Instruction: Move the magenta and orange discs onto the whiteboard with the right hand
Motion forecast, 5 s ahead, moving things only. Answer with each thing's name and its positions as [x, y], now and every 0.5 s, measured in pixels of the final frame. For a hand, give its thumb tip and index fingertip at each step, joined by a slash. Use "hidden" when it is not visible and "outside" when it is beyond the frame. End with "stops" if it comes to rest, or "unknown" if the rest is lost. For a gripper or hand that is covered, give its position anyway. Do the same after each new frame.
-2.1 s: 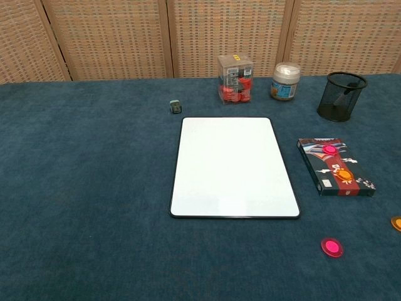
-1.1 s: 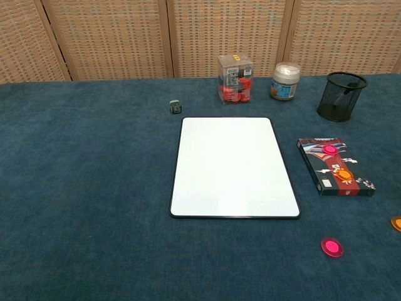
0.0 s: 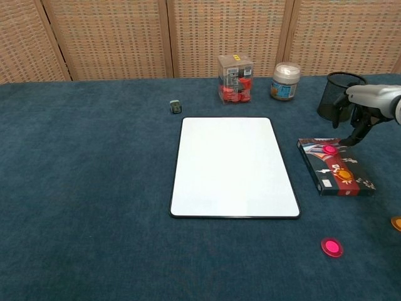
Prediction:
magenta disc: [330, 150] [330, 150] [330, 150] [330, 150] [326, 150] [300, 138] [234, 149] [213, 162] [212, 166] stops
right robot hand: [341, 142]/[335, 127] [323, 150]/[318, 135] [322, 155]/[317, 139] [329, 157]/[324, 142] [327, 156]/[324, 144] [302, 145]/[298, 132] [238, 157]/[231, 137] [254, 152]/[245, 130] [325, 158]/[311, 137] [348, 171]/[334, 151] [346, 180]/[334, 162]

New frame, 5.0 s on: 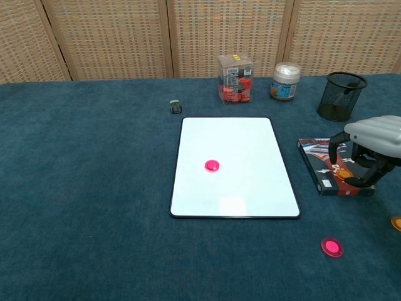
orange disc: [344, 174] [344, 174] [344, 175] [338, 174] [284, 168] [227, 184] [215, 199] stops
right robot hand: [346, 180]/[333, 162] [345, 181]/[333, 164] [347, 184]/[335, 167] [340, 182]/[330, 167] [285, 177]/[277, 162] [230, 192]/[221, 171] [255, 203]/[242, 176] [345, 204]/[326, 176] [383, 217]/[363, 190] [395, 229]/[375, 201] [400, 232]/[382, 207]

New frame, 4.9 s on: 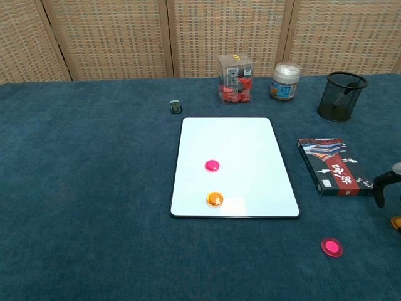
orange disc: [400, 224] [400, 224] [400, 224] [400, 224] [398, 220] [338, 188] [274, 182] [263, 183] [261, 187] stops
right robot hand: [400, 231]/[381, 206] [400, 235]/[385, 211] [400, 237]/[388, 217] [400, 236]/[391, 219] [396, 231]/[387, 214] [335, 198]/[327, 182] [269, 192]/[264, 177] [261, 191]/[254, 176] [277, 200]/[267, 185] [329, 246]/[312, 227] [344, 254]/[325, 234]

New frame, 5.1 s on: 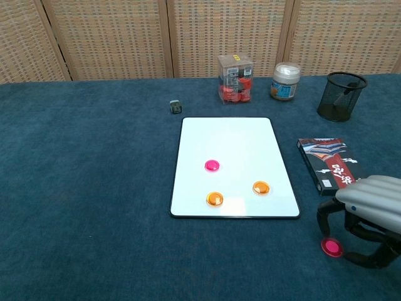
magenta disc: [332, 247] [332, 247] [332, 244] [333, 246] [331, 246] [328, 244] [295, 191] [253, 143] [237, 137] [237, 144] [239, 147]
right robot hand: [346, 255]/[326, 235] [346, 257]/[326, 236] [343, 260]/[324, 239] [340, 256]/[322, 237] [337, 256]/[321, 239] [334, 255]/[319, 236] [298, 202]/[287, 184] [254, 152]/[248, 137] [237, 145]/[233, 132] [237, 152]/[233, 139] [239, 156]/[235, 142]

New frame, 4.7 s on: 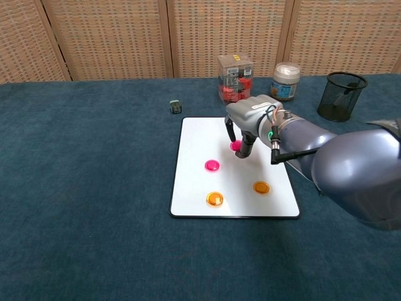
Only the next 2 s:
magenta disc: [237, 145] [241, 149] [241, 153] stops
right robot hand: [237, 154]/[233, 140] [241, 157]/[237, 144] [243, 158]/[235, 142] [243, 154]/[232, 134] [242, 147]/[230, 126]

